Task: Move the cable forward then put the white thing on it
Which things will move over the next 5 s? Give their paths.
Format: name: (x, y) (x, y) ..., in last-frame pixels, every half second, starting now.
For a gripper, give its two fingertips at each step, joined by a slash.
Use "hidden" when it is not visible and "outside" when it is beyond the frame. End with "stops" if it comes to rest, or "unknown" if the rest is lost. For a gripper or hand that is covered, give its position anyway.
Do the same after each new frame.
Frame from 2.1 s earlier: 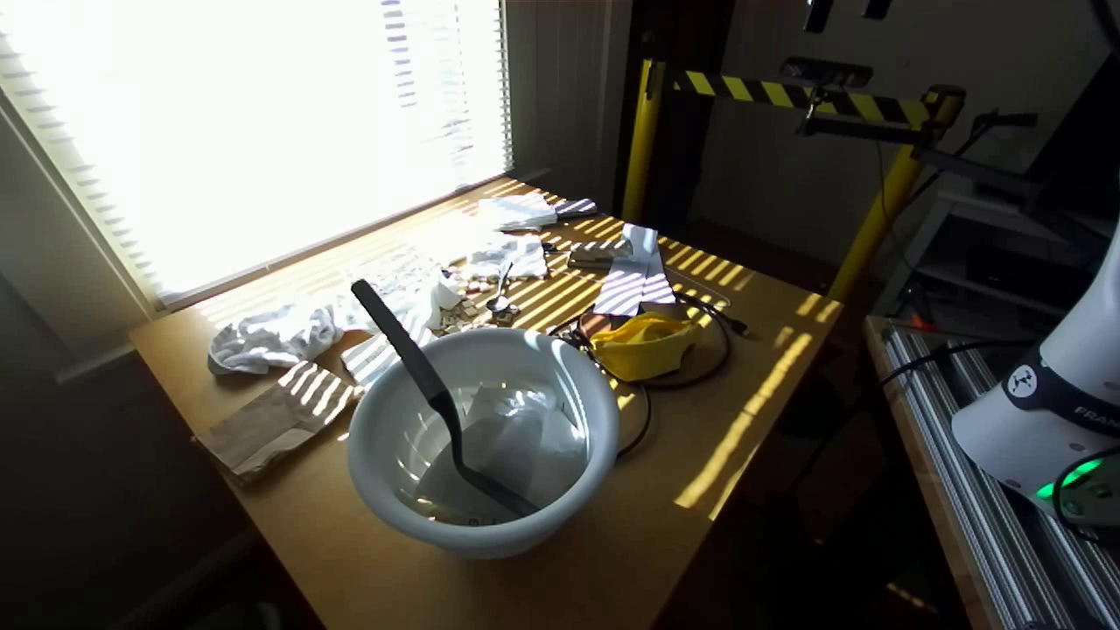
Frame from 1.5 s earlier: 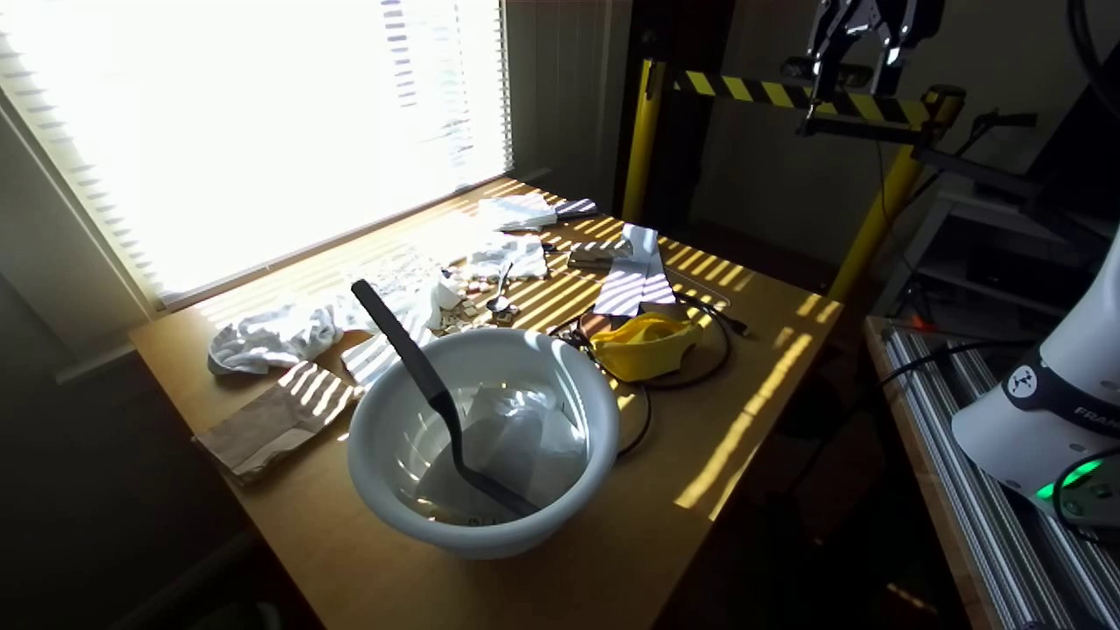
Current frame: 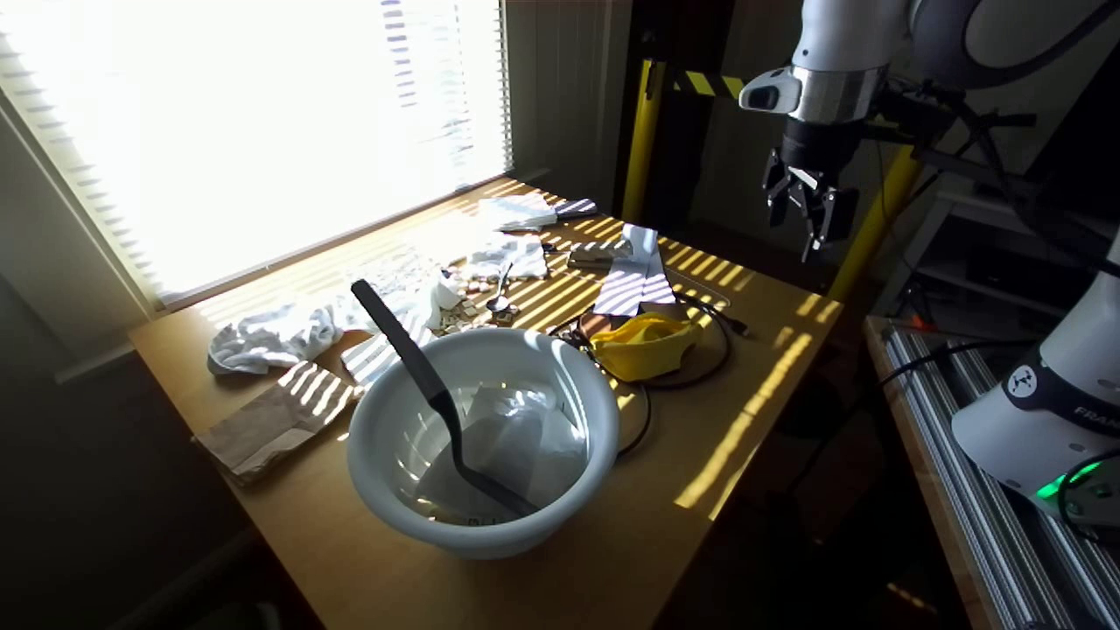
gripper: (779, 225)/(813, 259) (756, 298)/(782, 339) (765, 326)/(795, 367) (724, 322)/(769, 353) (721, 346)/(772, 362) (732, 358)/(774, 369) (733, 355)/(770, 367) (722, 350)/(758, 365) (704, 338)/(754, 360) (704, 350)/(733, 362) (721, 352)/(726, 354)

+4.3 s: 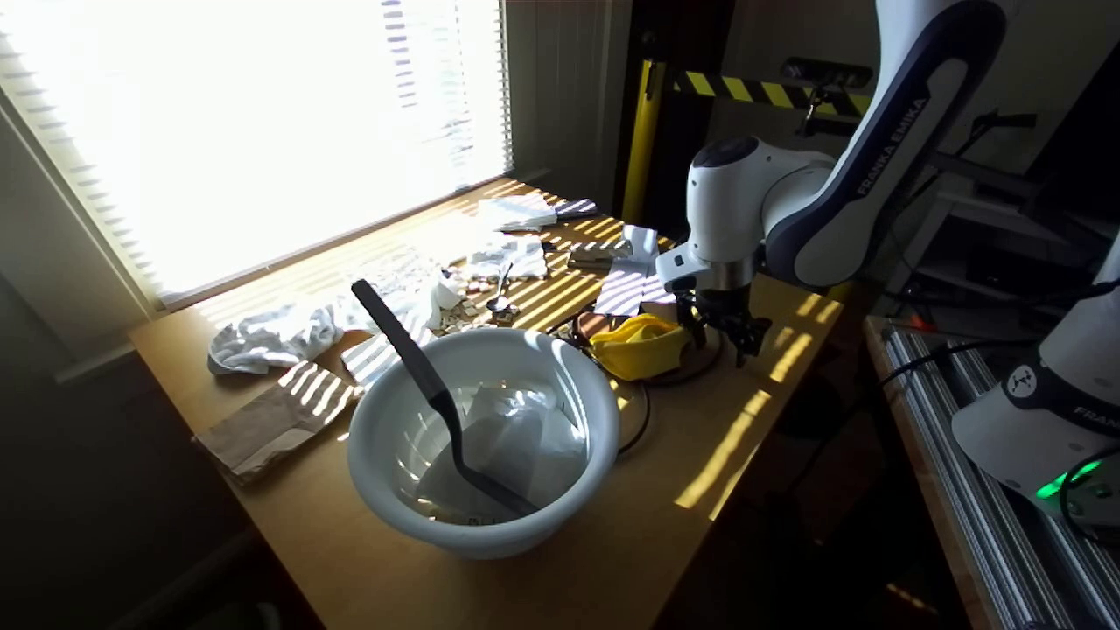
black cable: (635, 360) (635, 360) (634, 354) (624, 336) (595, 295) (559, 255) (526, 221) (505, 191) (484, 161) (469, 145) (476, 227)
yellow plastic tool: (639, 347) (639, 347) (640, 341) (640, 335) (637, 326) stops
gripper: (703, 347)/(742, 363) (714, 353)/(731, 360) (731, 350)/(735, 353) (731, 320)/(735, 322) (689, 248)/(694, 251) (649, 182)/(652, 186) (651, 160)/(653, 165) (624, 128)/(626, 133) outside outside (464, 13)/(463, 28)

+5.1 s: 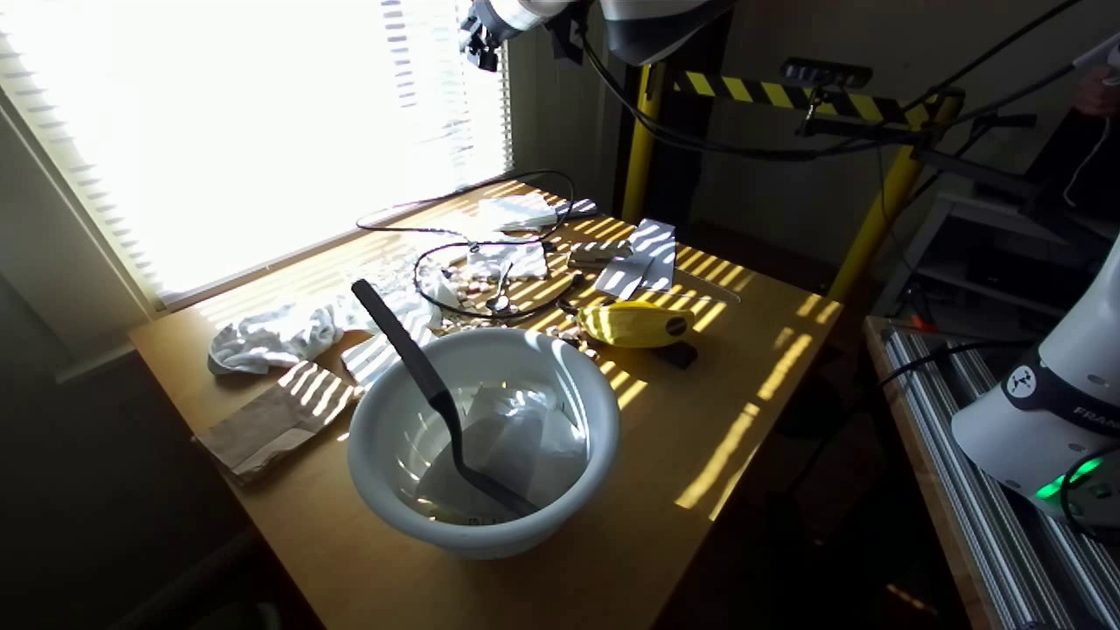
black cable: (478, 241) (481, 268) stops
white floral metal napkin holder: (394, 290) (394, 290) (394, 290) (394, 290) (394, 290) (394, 290) (394, 290) (394, 290) (394, 290) (382, 290) (364, 277)
gripper: (466, 26)/(465, 46) (474, 61)/(475, 110) (475, 72)/(479, 128) (459, 156)/(474, 209) (448, 215)/(466, 265) (447, 222)/(458, 272) (410, 241)/(413, 292) (414, 251)/(414, 300) (421, 243)/(420, 287) (413, 253)/(412, 273) (394, 257)/(394, 263)

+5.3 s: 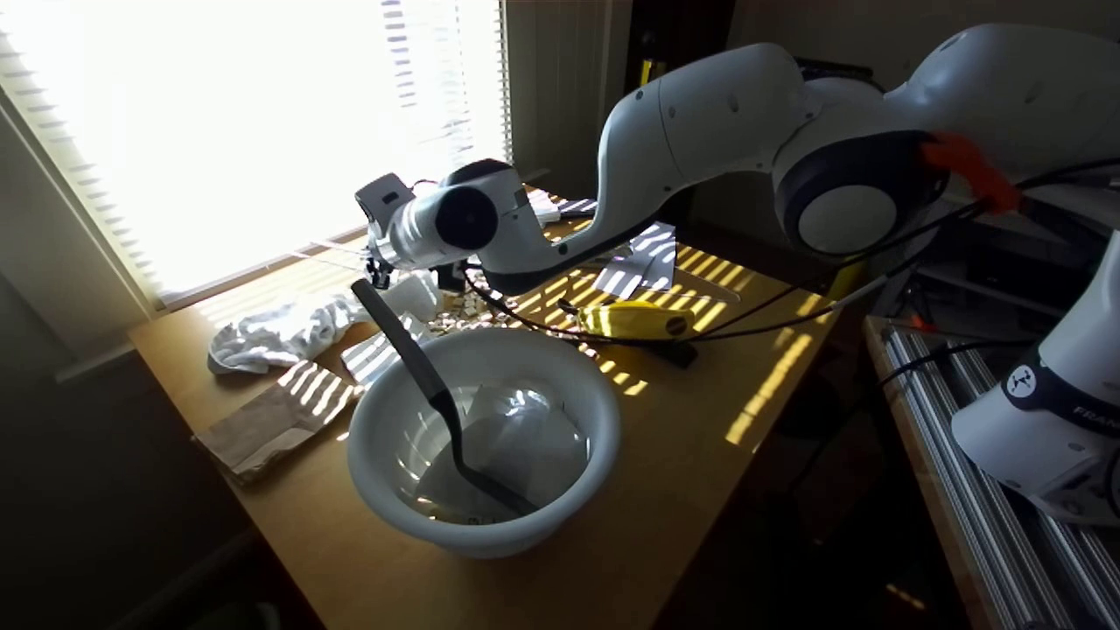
white floral metal napkin holder: (352, 268) (350, 251) (362, 276) (363, 295) (362, 308) stops
gripper: (368, 250)/(367, 256) (364, 230)/(361, 235) (386, 270)/(385, 276) (419, 296)/(421, 306) (414, 269)/(421, 304) (390, 268)/(408, 316) (376, 286)/(398, 334) (358, 274)/(384, 323) (362, 283)/(388, 330) (352, 271)/(377, 318) (358, 288)/(372, 319)

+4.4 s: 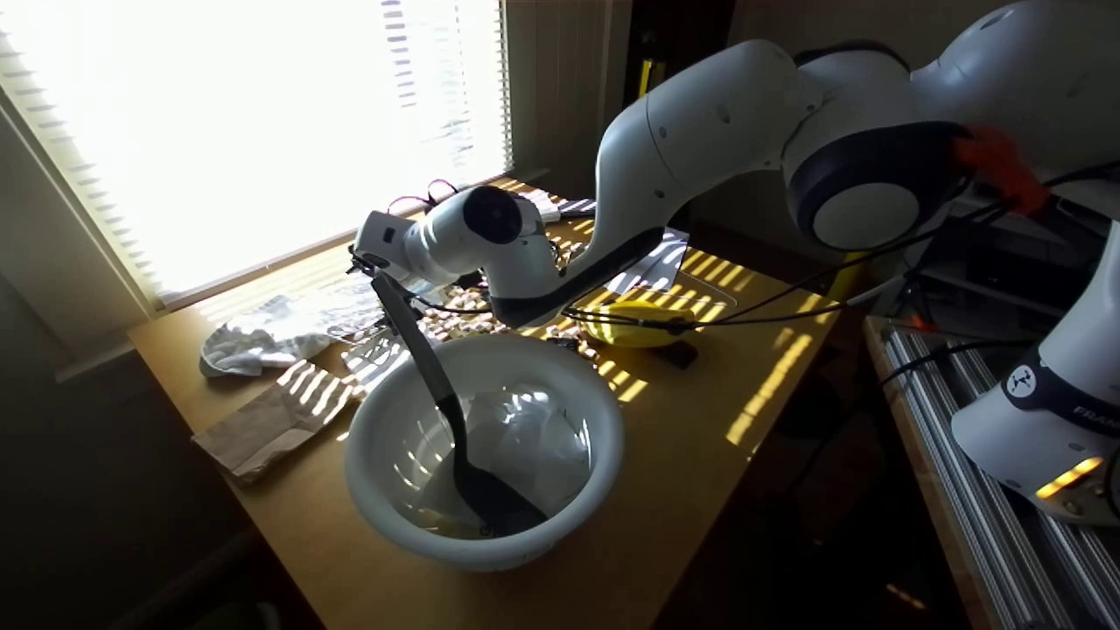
white floral metal napkin holder: (355, 310) (355, 310) (345, 299) (341, 250) (332, 213) (322, 177) (299, 91) (332, 72) (355, 98) (365, 130) (375, 162)
gripper: (354, 274)/(380, 321) (357, 284)/(375, 320) (348, 273)/(352, 285) (351, 228)/(351, 229) (367, 218)/(367, 219) (347, 171)/(346, 172) (316, 80)/(315, 80) (357, 49)/(356, 49) (369, 80)/(368, 80) (386, 109)/(385, 110) (391, 140)/(390, 141)

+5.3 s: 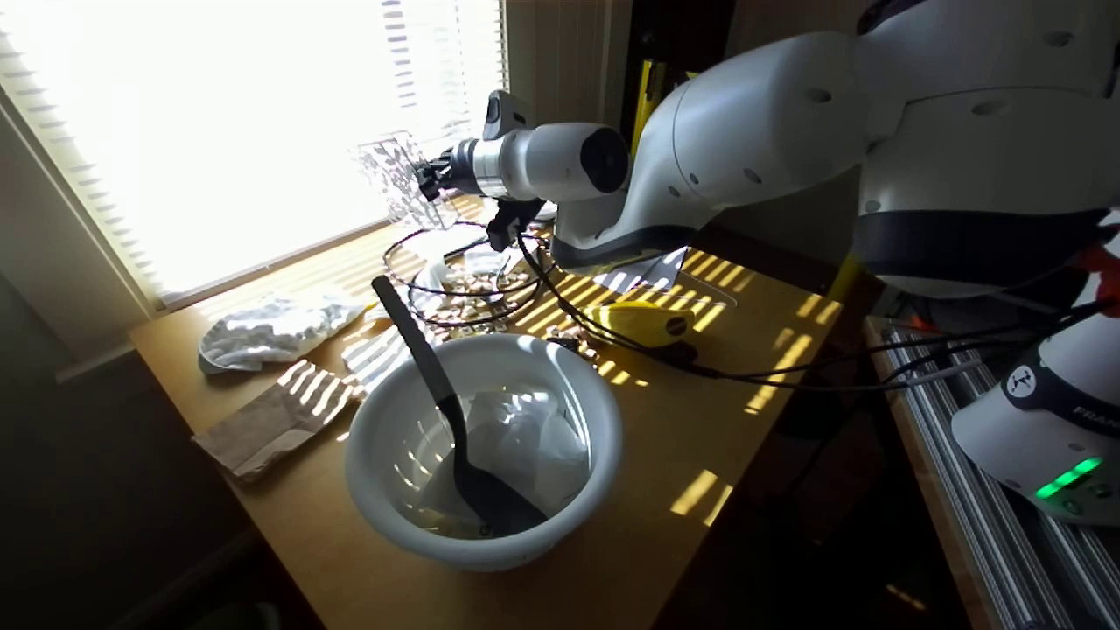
white floral metal napkin holder: (406, 180) (480, 187) (515, 205) (560, 171) (590, 170) (585, 158) (562, 171) (534, 209) (519, 214) (503, 222) (488, 224)
gripper: (418, 171)/(417, 172) (481, 178)/(480, 179) (520, 188)/(519, 188) (577, 159)/(576, 160) (599, 162)/(597, 162) (598, 153)/(596, 153) (569, 166)/(568, 166) (541, 206)/(540, 206) (534, 208)/(532, 208) (529, 193)/(503, 201) (506, 124)/(455, 138)

